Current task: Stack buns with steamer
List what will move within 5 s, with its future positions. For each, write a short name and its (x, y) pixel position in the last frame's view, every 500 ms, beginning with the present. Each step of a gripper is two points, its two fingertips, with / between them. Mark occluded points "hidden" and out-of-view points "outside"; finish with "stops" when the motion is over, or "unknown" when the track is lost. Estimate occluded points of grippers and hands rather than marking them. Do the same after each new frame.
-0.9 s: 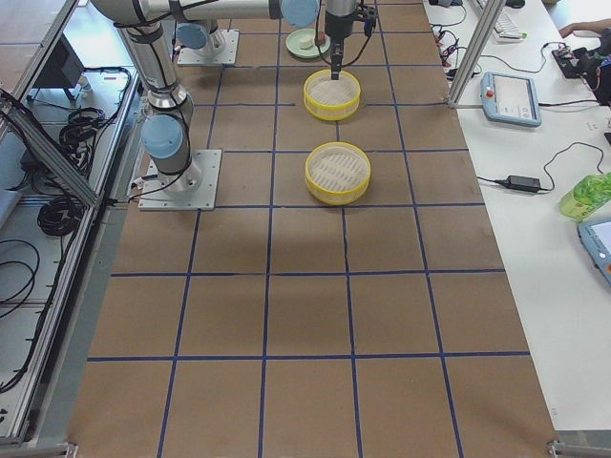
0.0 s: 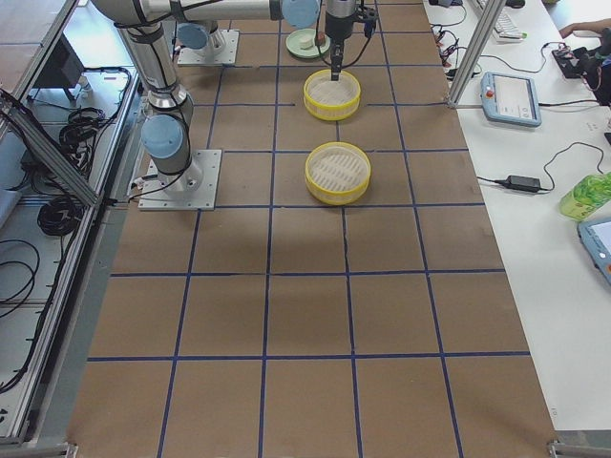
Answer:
yellow steamer basket: (337, 173) (337, 173) (337, 173) (337, 173) (337, 172) (338, 170) (342, 151) (344, 130) (343, 111) (342, 92) (339, 80)
white bun: (305, 43) (305, 43) (305, 43) (305, 43) (312, 41) (327, 38) hidden hidden hidden hidden hidden
right gripper: (335, 81)/(335, 77) (338, 126)/(338, 122) (341, 171)/(341, 166) (342, 196)/(342, 190) (341, 199)/(341, 193) (342, 195)/(342, 191) (345, 176)/(345, 172) (347, 155)/(347, 151) (344, 133)/(344, 129) (342, 111)/(342, 108) (338, 97)/(338, 94)
left gripper: outside outside (311, 43)/(312, 38) (308, 46)/(309, 41) (312, 45)/(313, 40) (328, 39)/(328, 35) (328, 45)/(328, 41) (327, 50)/(327, 46) (324, 47)/(324, 43) stops

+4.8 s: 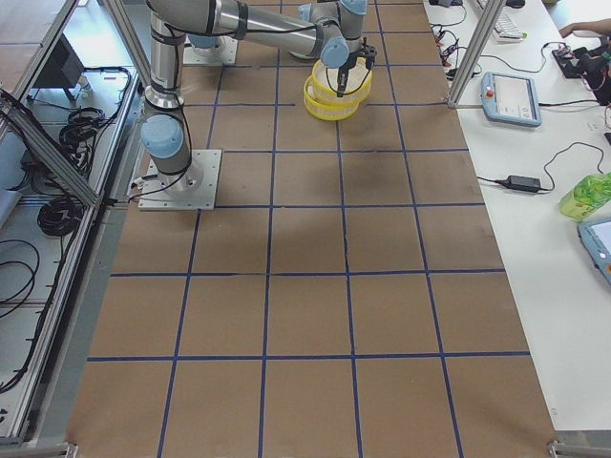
right gripper: (340, 96)/(340, 94) (335, 98)/(335, 95) (332, 99)/(332, 96) (335, 95)/(335, 91) (337, 90)/(337, 87) (339, 87)/(339, 83) (336, 85)/(336, 81) (333, 83)/(333, 79) stops

